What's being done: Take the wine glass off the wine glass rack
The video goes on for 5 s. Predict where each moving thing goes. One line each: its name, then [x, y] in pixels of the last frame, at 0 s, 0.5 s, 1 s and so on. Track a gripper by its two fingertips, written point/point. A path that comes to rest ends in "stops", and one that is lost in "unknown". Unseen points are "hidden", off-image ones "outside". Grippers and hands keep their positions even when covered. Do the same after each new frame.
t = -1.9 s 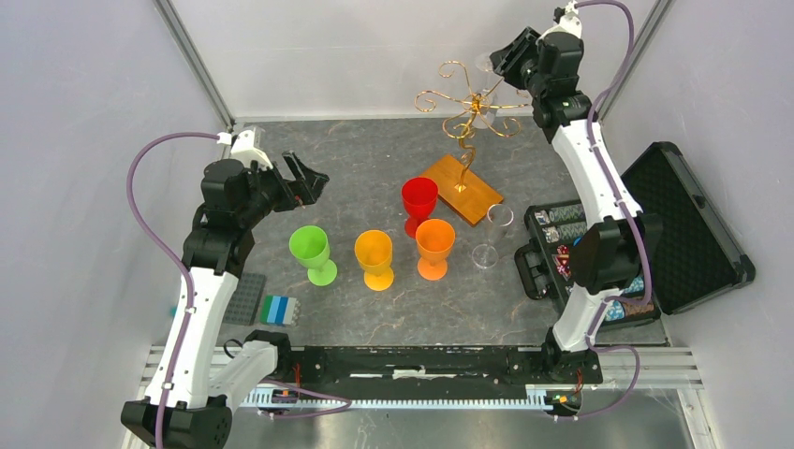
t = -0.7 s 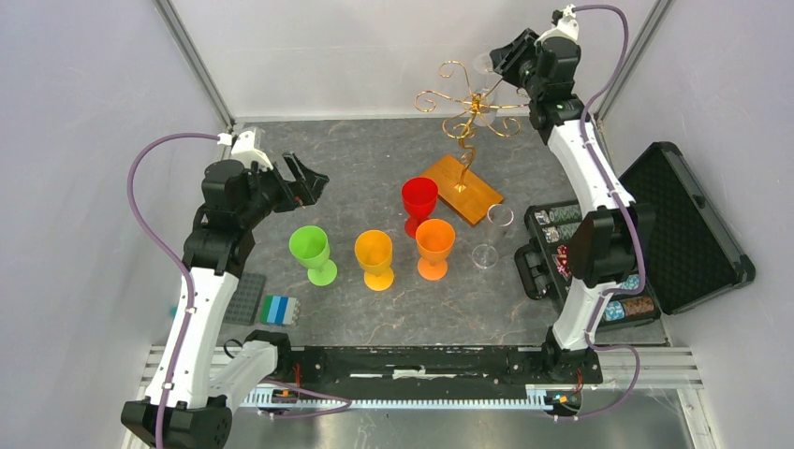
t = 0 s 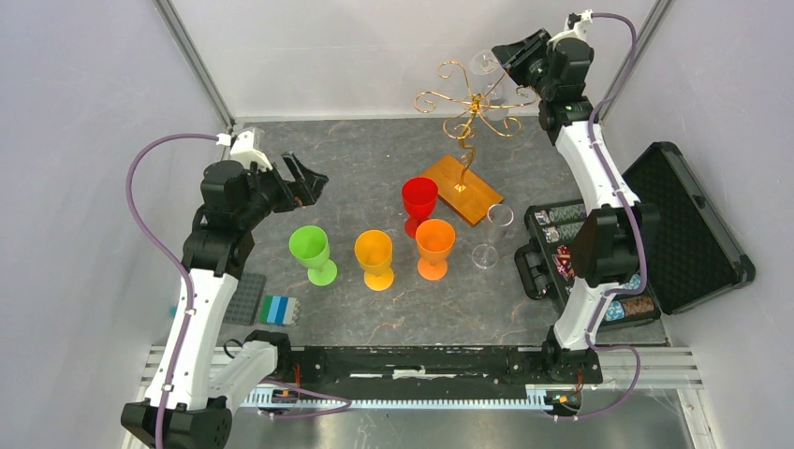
clear wine glass: [491, 84] [491, 83] [494, 79] [496, 78] [502, 77] [512, 76] [516, 82] [513, 87] [502, 80] [518, 70] [535, 61]
robot's right gripper: [494, 49]/[498, 54] [492, 53]/[495, 56] [496, 54]/[496, 54] [500, 52]/[500, 52] [501, 54]/[501, 54] [517, 45]/[517, 45] [523, 57]/[523, 57] [522, 56]/[522, 56] [511, 52]/[511, 52] [505, 43]/[505, 43] [527, 29]/[527, 29]

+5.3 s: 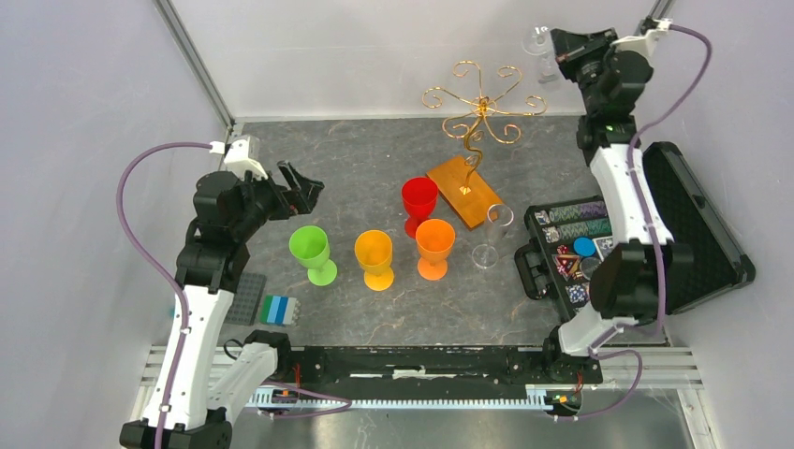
clear wine glass: [543, 56] [562, 94] [561, 143] [532, 161] [521, 169] [521, 170] [520, 170] [518, 161] [471, 132] [375, 86] [360, 100]
robot's left gripper: [288, 188]/[320, 183] [313, 176]/[339, 184] [400, 186]/[410, 217] [481, 163]/[488, 199] [510, 146]/[515, 174] [531, 167]/[530, 185] [534, 176]/[534, 176] [534, 168]/[534, 168] [488, 113]/[488, 113] [375, 55]/[375, 55] [348, 78]/[348, 78]
robot's right gripper: [555, 31]/[555, 31] [575, 80]/[575, 80] [576, 130]/[576, 130] [555, 145]/[555, 145] [546, 151]/[546, 151] [545, 153]/[545, 153] [544, 153]/[544, 153] [551, 146]/[547, 150] [541, 161]/[546, 164] [473, 157]/[472, 151] [411, 151]/[409, 145]

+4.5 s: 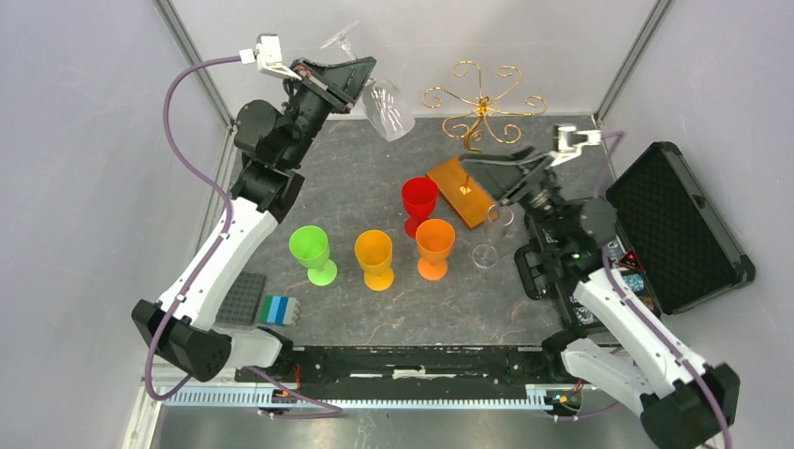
clear wine glass: [372, 88] [358, 101] [349, 109] [344, 112] [340, 115] [347, 110] [361, 147] [367, 193] [373, 212] [375, 218] [375, 218]
robot's left gripper: [373, 59]/[373, 58] [347, 79]/[347, 79] [340, 75]/[340, 75] [334, 83]/[334, 83] [318, 96]/[322, 106] [310, 140]/[335, 142] [280, 171]/[318, 172] [282, 182]/[321, 182] [274, 195]/[313, 196] [274, 201]/[314, 202] [276, 202]/[315, 203]
robot's right gripper: [463, 160]/[462, 154] [408, 150]/[406, 145] [396, 146]/[390, 144] [379, 141]/[377, 140] [370, 138]/[370, 138] [362, 124]/[362, 124] [367, 166]/[367, 166] [373, 199]/[373, 199] [382, 218]/[382, 218] stops

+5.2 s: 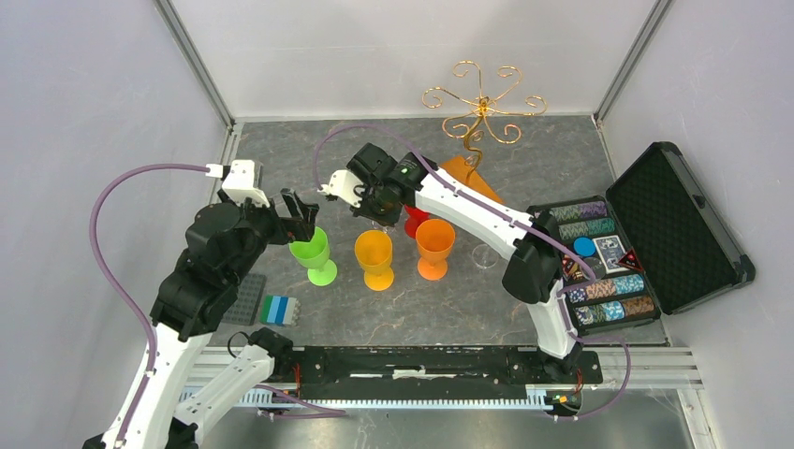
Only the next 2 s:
robot's left gripper: [277, 202]/[316, 203] [277, 202]/[316, 204] [274, 204]/[314, 204] [270, 214]/[309, 215] [245, 220]/[285, 217]
robot's right gripper: [382, 222]/[383, 222] [380, 220]/[382, 214] [368, 211]/[376, 190] [437, 176]/[465, 153] [565, 189]/[617, 192]

